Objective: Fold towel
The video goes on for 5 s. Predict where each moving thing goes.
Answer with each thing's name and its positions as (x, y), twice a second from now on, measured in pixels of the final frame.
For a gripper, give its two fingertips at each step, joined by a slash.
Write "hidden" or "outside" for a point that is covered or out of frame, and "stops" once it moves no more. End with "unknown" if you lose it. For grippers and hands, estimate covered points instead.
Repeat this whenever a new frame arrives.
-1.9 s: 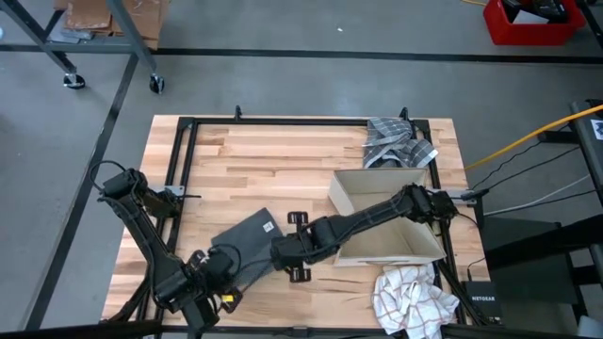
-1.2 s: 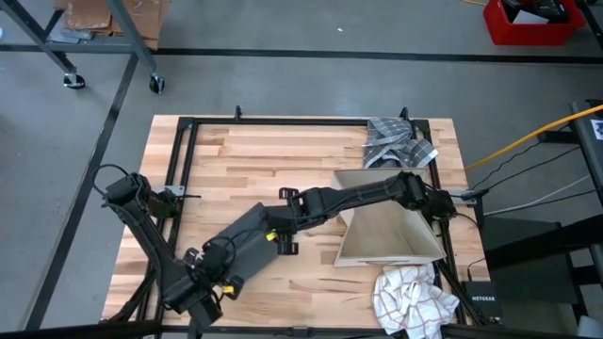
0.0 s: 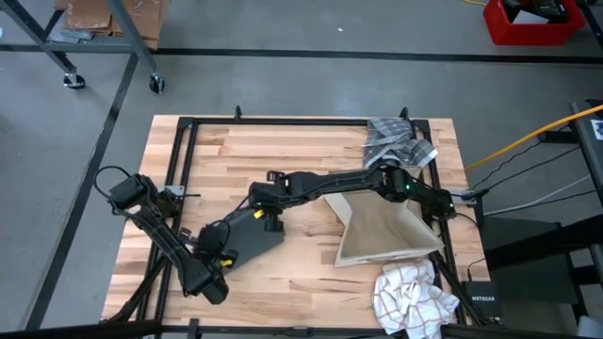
dark gray towel: (241, 240) (241, 240) (241, 239) (241, 239) (241, 239) (241, 239) (243, 238) (248, 228) (247, 202) (244, 177) (231, 160)
robot's left gripper: (213, 235)/(214, 236) (206, 230)/(215, 234) (210, 229)/(216, 232) (219, 226)/(222, 229) (225, 208)/(226, 210) (235, 232)/(235, 232) (249, 249)/(249, 249) (271, 232)/(271, 232) (268, 199)/(268, 199) (257, 171)/(257, 171) (242, 156)/(242, 156)
robot's right gripper: (267, 204)/(267, 202) (269, 203)/(270, 192) (280, 217)/(280, 206) (282, 215)/(282, 204) (287, 198)/(289, 186) (309, 198)/(311, 185) (324, 193)/(329, 180) (328, 197)/(334, 183) (330, 199)/(337, 186) stops

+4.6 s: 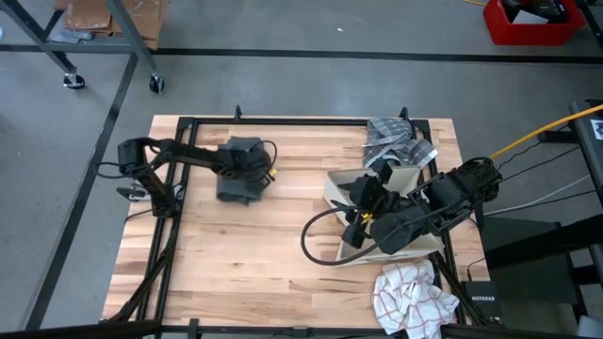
dark gray towel: (242, 171) (229, 157) (222, 155) stops
robot's left gripper: (254, 167)/(254, 167) (240, 153)/(240, 153) (234, 151)/(234, 151) (256, 129)/(256, 129) (296, 119)/(299, 125) (295, 118)/(298, 123) (298, 147)/(301, 148) (298, 149)/(300, 151) (296, 152)/(298, 155) stops
robot's right gripper: (331, 200)/(338, 186) (333, 200)/(339, 186) (344, 166)/(353, 153) (356, 135)/(366, 123) (372, 113)/(383, 102) (373, 91)/(384, 86) (371, 102)/(382, 100) (384, 133)/(394, 130) (379, 133)/(388, 129) (384, 141)/(391, 135) (383, 145)/(389, 139)

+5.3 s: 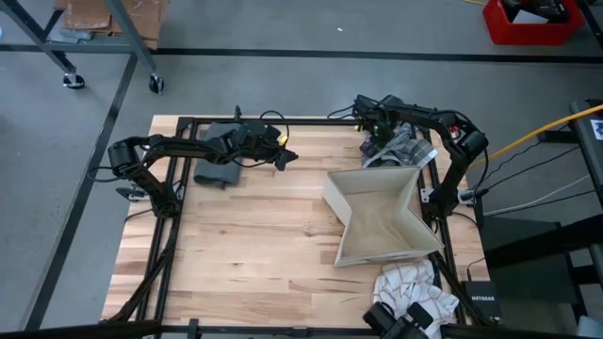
gray checked towel: (396, 146) (393, 144) (380, 136) (353, 126) (331, 108) (319, 121) (310, 142) (305, 154) (302, 159) stops
robot's left gripper: (295, 153)/(298, 155) (291, 139)/(294, 140) (287, 96)/(290, 99) (284, 90)/(286, 93) (281, 87)/(284, 90) (277, 80)/(279, 83) (275, 82)/(276, 85) (286, 122)/(284, 128) (296, 145)/(292, 151) (295, 160)/(290, 164) (295, 165)/(291, 168)
robot's right gripper: (383, 144)/(383, 143) (362, 127)/(362, 126) (337, 87)/(337, 87) (320, 68)/(320, 68) (326, 37)/(326, 37) (333, 32)/(333, 32) (327, 92)/(327, 92) (330, 152)/(330, 152) (315, 173)/(315, 172) (306, 169)/(306, 169) (305, 168)/(305, 168)

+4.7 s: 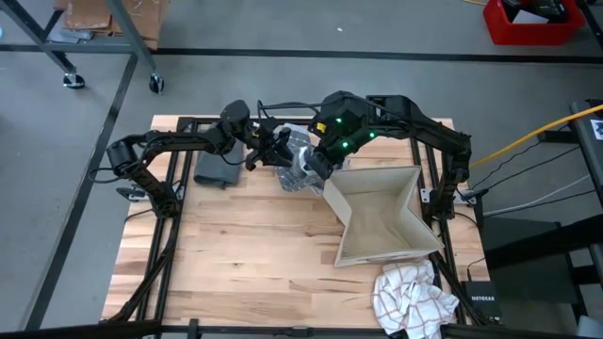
robot's left gripper: (295, 161)/(290, 165) (294, 171)/(293, 171) (294, 171)/(294, 171) (294, 176)/(294, 176) (299, 170)/(299, 170) stops
robot's right gripper: (305, 169)/(305, 169) (305, 168)/(305, 168) (301, 169)/(304, 167) (288, 166)/(296, 163) (275, 186)/(285, 185) (273, 180)/(284, 181) (279, 177)/(290, 179) (273, 170)/(284, 173) (278, 170)/(289, 174) (288, 169)/(296, 172) (289, 168)/(292, 169)

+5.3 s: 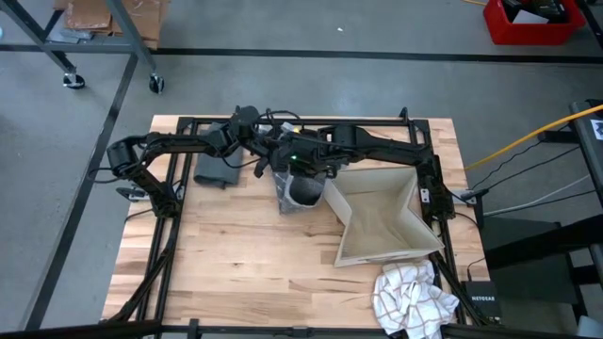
gray checked towel: (301, 171) (301, 163) (306, 153) (304, 158) (301, 170) (298, 178) (297, 181) (296, 183) stops
robot's left gripper: (298, 167)/(298, 167) (287, 141)/(287, 142) (290, 112)/(291, 117) (299, 104)/(300, 110) (299, 126)/(295, 131) (306, 155)/(302, 161) (308, 180)/(304, 186) (315, 176)/(312, 183) (318, 183)/(316, 190) (314, 182)/(314, 183) (304, 178)/(304, 179)
robot's right gripper: (292, 170)/(293, 170) (308, 150)/(308, 150) (332, 105)/(332, 105) (323, 153)/(323, 153) (324, 208)/(324, 208) (328, 221)/(328, 221) (322, 225)/(322, 225) (317, 226)/(317, 226) stops

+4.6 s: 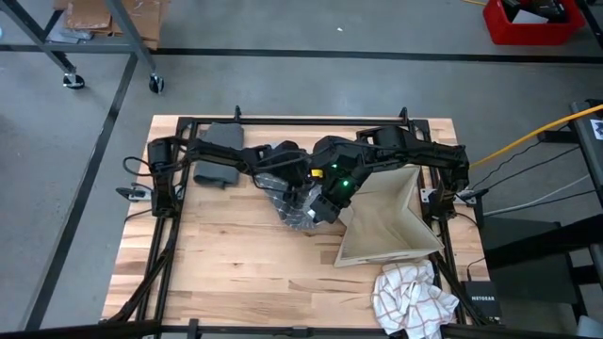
gray checked towel: (294, 185) (293, 185) (292, 186) (291, 185) (290, 185) (289, 185) (289, 185) (290, 188) (291, 189) (295, 183) (291, 139)
robot's left gripper: (313, 180)/(313, 181) (302, 171)/(302, 172) (296, 176)/(296, 177) (307, 178)/(306, 189) (317, 182)/(316, 196) (314, 176)/(314, 183) (316, 185)/(315, 193) (318, 188)/(318, 199) (314, 189)/(314, 189) (294, 148)/(294, 148) (264, 69)/(264, 69)
robot's right gripper: (315, 223)/(315, 223) (316, 223)/(316, 223) (316, 223)/(316, 223) (316, 223)/(316, 223) (313, 222)/(313, 222) (313, 222)/(313, 222) (313, 222)/(313, 222) (313, 222)/(313, 222) (312, 211)/(312, 211) (323, 158)/(323, 158) (329, 64)/(329, 64)

